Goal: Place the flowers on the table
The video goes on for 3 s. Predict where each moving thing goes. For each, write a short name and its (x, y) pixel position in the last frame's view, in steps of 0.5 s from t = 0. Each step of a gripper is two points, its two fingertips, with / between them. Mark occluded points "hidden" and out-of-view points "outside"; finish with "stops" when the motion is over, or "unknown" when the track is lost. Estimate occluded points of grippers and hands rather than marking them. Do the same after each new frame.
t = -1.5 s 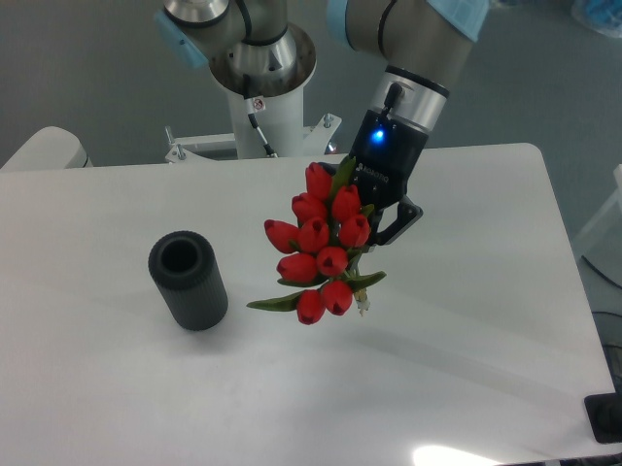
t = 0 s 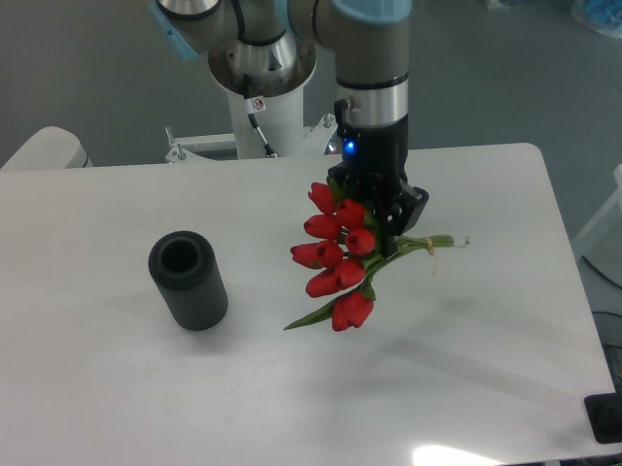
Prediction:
red tulip bouquet: (354, 256) (367, 250) (369, 242) (346, 245) (342, 252) stops
gripper: (388, 254)/(366, 243) (400, 247)/(384, 234) (403, 239)/(390, 223) (371, 238)/(360, 222) (360, 244)/(350, 227) (385, 257)/(358, 218) (429, 235)/(391, 194)

